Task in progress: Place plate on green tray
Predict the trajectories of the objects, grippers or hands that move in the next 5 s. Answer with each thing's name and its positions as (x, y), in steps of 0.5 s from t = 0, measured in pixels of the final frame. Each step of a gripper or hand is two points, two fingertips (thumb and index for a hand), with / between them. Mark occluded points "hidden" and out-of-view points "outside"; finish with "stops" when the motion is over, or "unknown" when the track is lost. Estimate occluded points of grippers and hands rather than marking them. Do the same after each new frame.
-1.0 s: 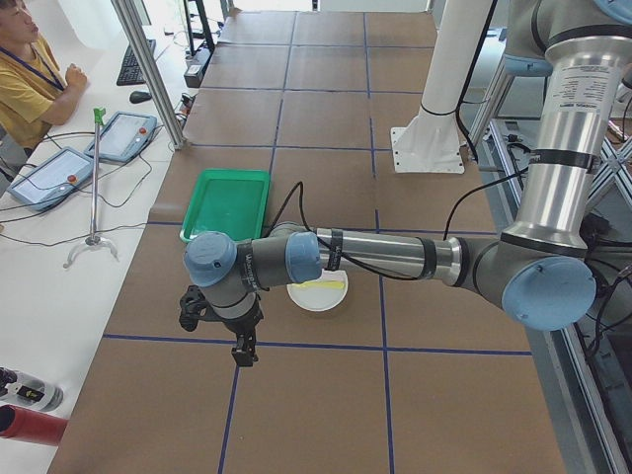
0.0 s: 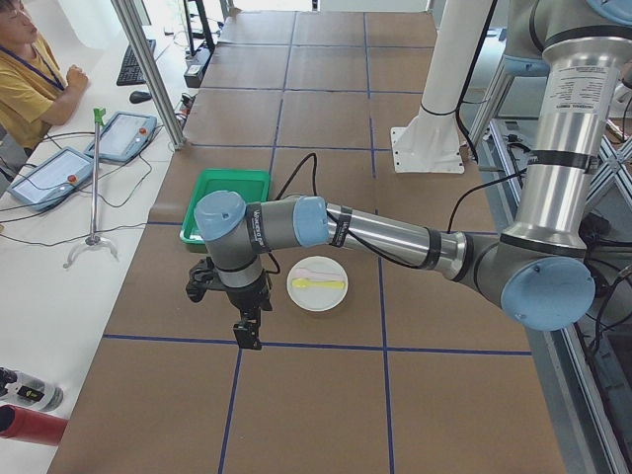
white plate with yellow utensil: (317, 283) (317, 283) (317, 283) (317, 283) (317, 283) (317, 282) (320, 276) (323, 270) (311, 237) (291, 213) (264, 206)
black robot gripper: (248, 349)/(253, 343) (262, 347)/(266, 341) (276, 346)/(279, 340) (293, 336)/(295, 330) (309, 329)/(310, 323) (320, 327)/(320, 321) (321, 317)/(321, 311) (322, 308)/(322, 302) (307, 275)/(308, 269) (286, 249)/(287, 243) (260, 238)/(261, 233)
person's hand: (70, 67)/(75, 64) (71, 68)/(75, 65) (71, 69)/(76, 65) (71, 70)/(76, 66) (70, 64)/(76, 61) (65, 54)/(73, 51) (54, 44)/(55, 38) (42, 34)/(37, 25) (40, 33)/(34, 23) (39, 32)/(35, 23) (39, 32)/(39, 24)

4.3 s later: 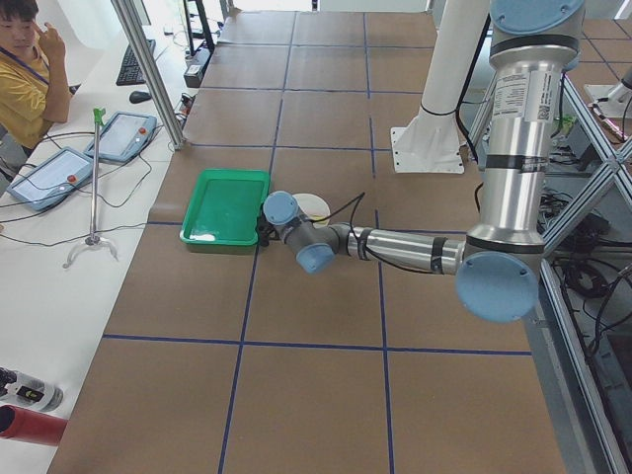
white plate with yellow utensil: (303, 216) (276, 209) (249, 202) (226, 197) (230, 199) stops
black robot gripper: (297, 254)/(298, 248) (271, 243)/(272, 237) (245, 232)/(246, 226) (223, 224)/(224, 219) (227, 234)/(230, 228) (228, 253)/(232, 247) (224, 283)/(230, 278) (220, 313)/(227, 308) (238, 346)/(245, 340) (273, 380)/(277, 373) (288, 386)/(291, 378)
person's hand: (39, 33)/(34, 23) (39, 32)/(38, 23) (39, 32)/(42, 24) (39, 32)/(46, 25) (41, 31)/(49, 25) (49, 38)/(57, 34) (64, 55)/(73, 55) (79, 73)/(88, 75) (85, 80)/(95, 84) stops

